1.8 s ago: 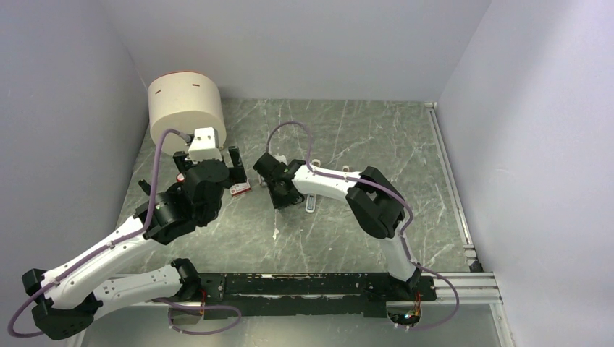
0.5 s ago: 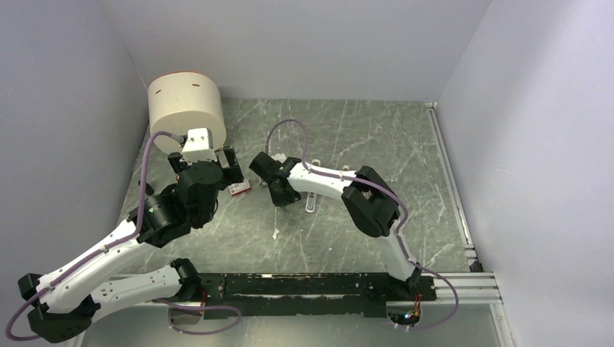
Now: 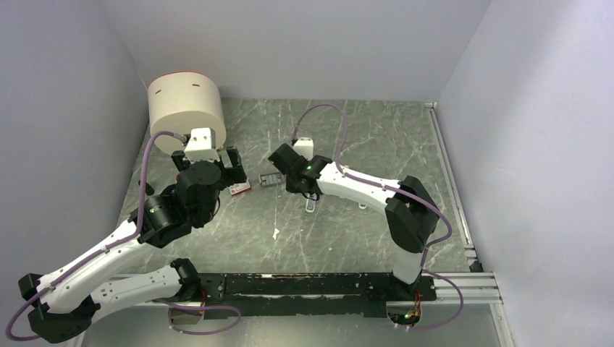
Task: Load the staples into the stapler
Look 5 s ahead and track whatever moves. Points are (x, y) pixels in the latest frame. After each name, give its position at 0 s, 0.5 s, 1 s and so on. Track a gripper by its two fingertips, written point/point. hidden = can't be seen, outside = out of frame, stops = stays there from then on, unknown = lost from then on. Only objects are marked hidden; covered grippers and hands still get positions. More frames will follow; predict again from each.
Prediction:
robot's right gripper: (295, 185)/(298, 185) (307, 190)/(311, 190) (311, 190)/(314, 191) (312, 192)/(315, 193) (312, 193)/(315, 194) (311, 194)/(315, 195) (309, 194)/(317, 195) (295, 185)/(303, 185) (273, 177)/(279, 175) (264, 178)/(273, 175) (260, 178)/(269, 175)

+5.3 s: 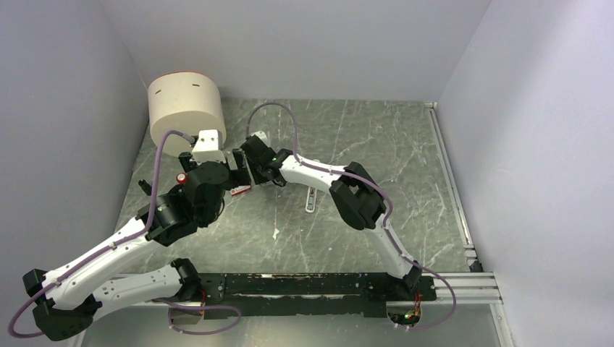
robot's right gripper: (259, 178)/(268, 175) (262, 177)/(267, 175) (262, 177)/(266, 175) (265, 175)/(269, 174) (280, 200)/(284, 198) (282, 204)/(290, 202) (283, 204)/(289, 202) (283, 202)/(287, 201) (285, 201)/(289, 200) (301, 184)/(305, 184) (340, 183)/(344, 184)

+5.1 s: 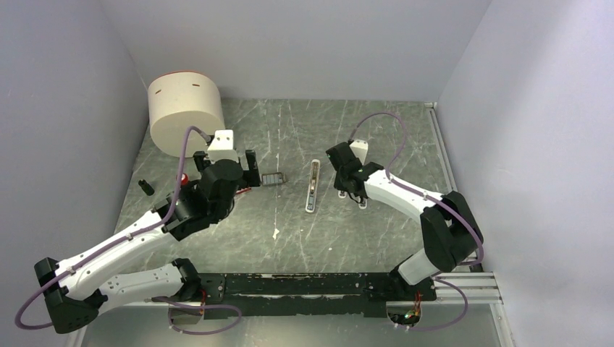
robot's right gripper: (342, 183)/(346, 183) (342, 183)/(346, 183) (343, 184)/(347, 184) (343, 184)/(347, 184) (343, 182)/(347, 183) (343, 184)/(346, 184) (342, 184)/(346, 185) (340, 185)/(347, 185) (332, 167)/(341, 168) (281, 165)/(290, 162) (273, 174)/(281, 172)

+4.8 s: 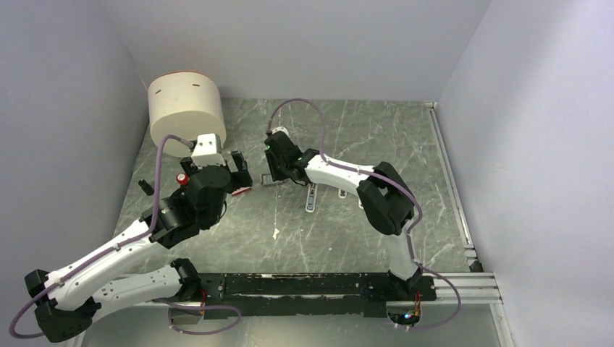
robot's right gripper: (273, 174)/(280, 172) (275, 176)/(282, 174) (275, 164)/(282, 163) (279, 169)/(284, 167) (283, 184)/(288, 182) (276, 179)/(280, 177) (275, 189)/(280, 186) (274, 189)/(281, 185) (274, 189)/(280, 185) (275, 187)/(278, 185) (274, 183)/(278, 181)

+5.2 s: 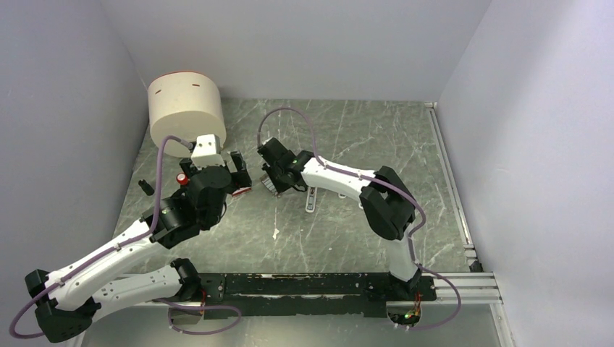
robot's right gripper: (279, 188)/(282, 186) (287, 209)/(290, 206) (285, 214)/(293, 208) (287, 208)/(295, 204) (286, 211)/(295, 206) (290, 215)/(299, 211) (291, 217)/(297, 214) (290, 215)/(296, 212) (290, 214)/(295, 212) (291, 213)/(295, 212) (296, 193)/(300, 192)

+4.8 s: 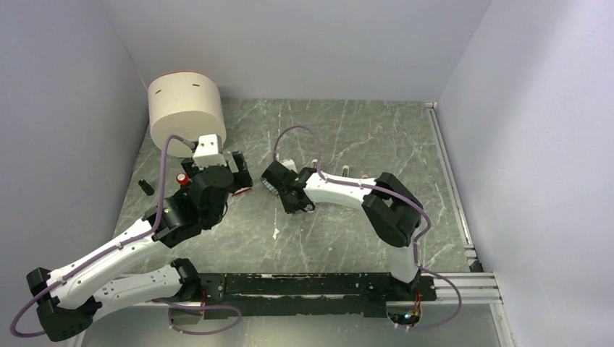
robot's left gripper: (212, 166)/(244, 161) (216, 166)/(247, 162) (221, 167)/(252, 164) (222, 167)/(253, 165) (222, 167)/(253, 165) (222, 167)/(253, 165) (222, 167)/(253, 165) (222, 167)/(253, 165) (222, 167)/(253, 165) (222, 167)/(253, 165) (240, 184)/(269, 182)
robot's right gripper: (292, 209)/(295, 208) (331, 183)/(335, 183) (363, 193)/(366, 193) (364, 191)/(367, 192) (364, 191)/(368, 191) (363, 194)/(366, 195) (362, 195)/(366, 196) (362, 195)/(366, 195) (361, 196)/(367, 196) (356, 188)/(371, 190) (333, 168)/(351, 170)

